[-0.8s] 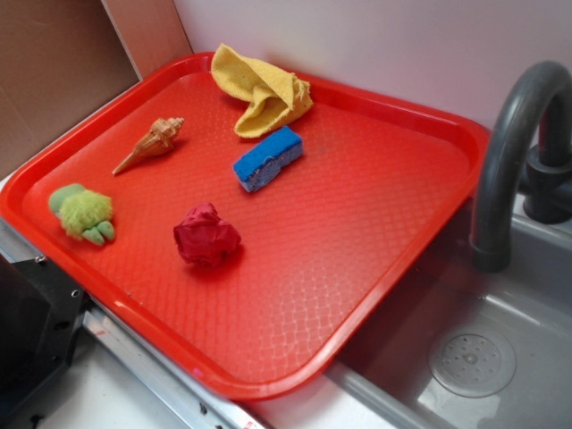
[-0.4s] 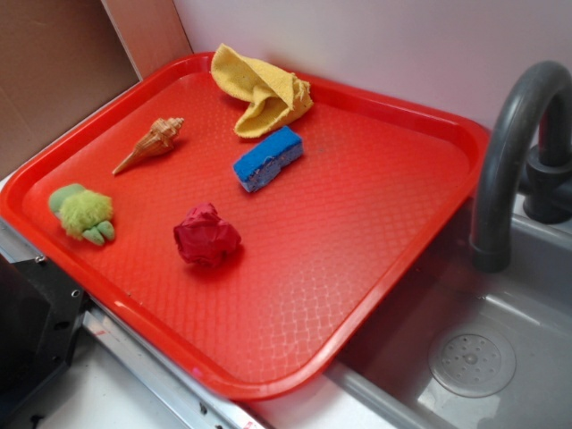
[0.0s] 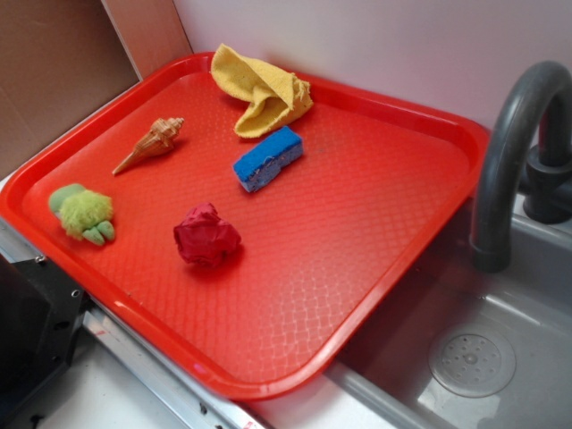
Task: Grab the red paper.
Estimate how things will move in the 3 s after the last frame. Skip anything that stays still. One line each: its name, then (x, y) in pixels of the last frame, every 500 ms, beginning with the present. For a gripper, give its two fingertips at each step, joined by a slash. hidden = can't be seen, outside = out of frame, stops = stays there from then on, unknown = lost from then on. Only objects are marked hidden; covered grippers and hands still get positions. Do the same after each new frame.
crumpled red paper: (206, 235) (206, 235) (206, 235) (206, 235) (199, 223) (190, 207) (181, 192)
robot's right gripper: outside (110, 38)/(84, 89) (193, 109)/(150, 161) (215, 163)/(174, 210) (226, 226)/(187, 272) (234, 243)/(206, 280) (196, 192)/(186, 224)

